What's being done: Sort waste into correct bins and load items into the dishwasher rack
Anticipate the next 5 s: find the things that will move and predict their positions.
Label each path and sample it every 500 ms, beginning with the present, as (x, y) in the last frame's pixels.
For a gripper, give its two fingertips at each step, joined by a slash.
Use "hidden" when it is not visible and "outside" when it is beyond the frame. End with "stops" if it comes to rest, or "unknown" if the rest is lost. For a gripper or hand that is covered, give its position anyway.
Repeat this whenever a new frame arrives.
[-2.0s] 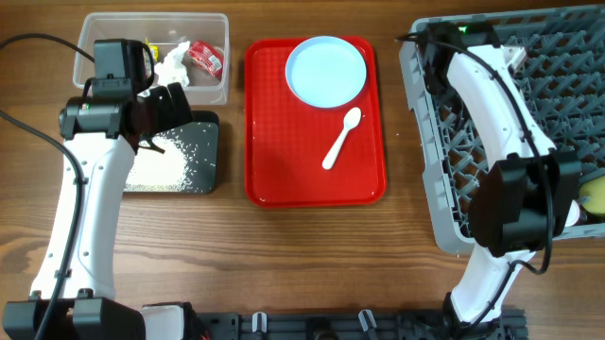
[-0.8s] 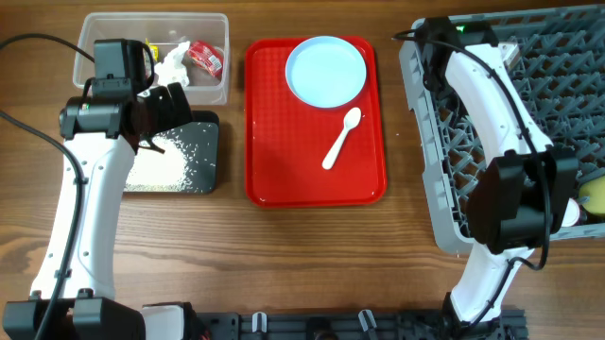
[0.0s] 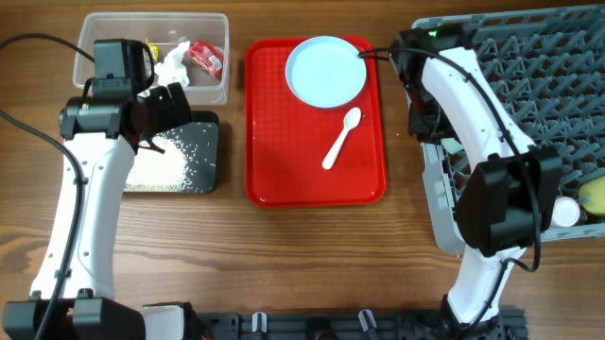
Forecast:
white plastic spoon: (342, 138) (342, 138) (342, 138) (343, 138) (346, 138) (389, 138) (514, 166) (514, 204) stops
robot's right gripper: (439, 143)/(459, 142) (371, 102)/(406, 102) (325, 98)/(362, 104) (334, 132)/(352, 136) (343, 136)/(344, 136) (363, 125)/(364, 125) (543, 170)/(544, 171) (517, 166)/(530, 186) (344, 99)/(370, 104) (360, 88)/(367, 92) (361, 97)/(361, 97)

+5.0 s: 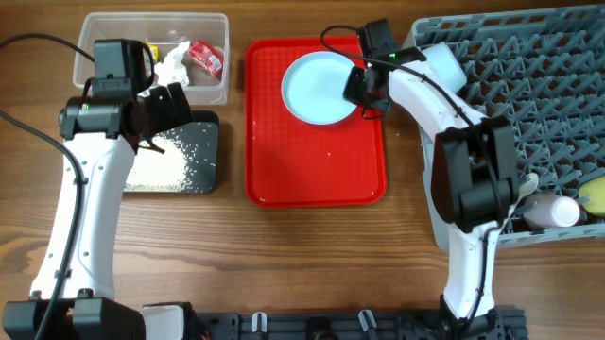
light blue plate: (321, 88) (425, 30) (522, 59) (515, 71) (548, 100) (551, 98) (553, 98) (551, 98) hidden hidden hidden
robot's right gripper: (359, 99)/(359, 99) (519, 26)/(520, 26) (596, 47)/(596, 47) (563, 44)/(571, 44) (511, 71)/(539, 69) (496, 99)/(504, 98) (514, 94)/(526, 94) (569, 108)/(589, 127) (574, 133)/(574, 134) (584, 37)/(585, 38) (578, 48)/(579, 48)

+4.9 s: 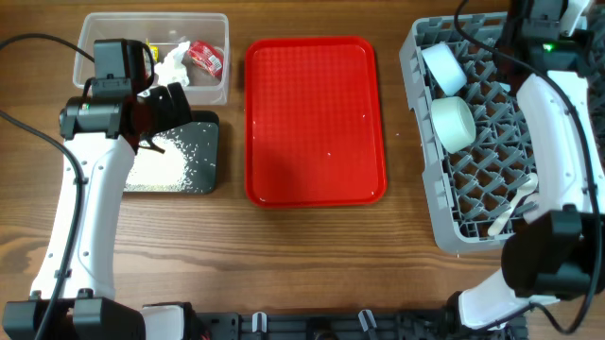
robot's left gripper: (130, 123)/(180, 108) (130, 122)/(180, 108) (130, 123)/(180, 108) (130, 123)/(180, 108) (130, 123)/(180, 108) (130, 123)/(180, 108) (130, 123)/(180, 108) (138, 154)/(189, 148) (152, 183)/(199, 178) stops
robot's right gripper: (582, 46)/(582, 46) (554, 54)/(554, 54) (524, 53)/(583, 62) (518, 201)/(573, 213) (476, 145)/(534, 145) (420, 178)/(465, 173) stops

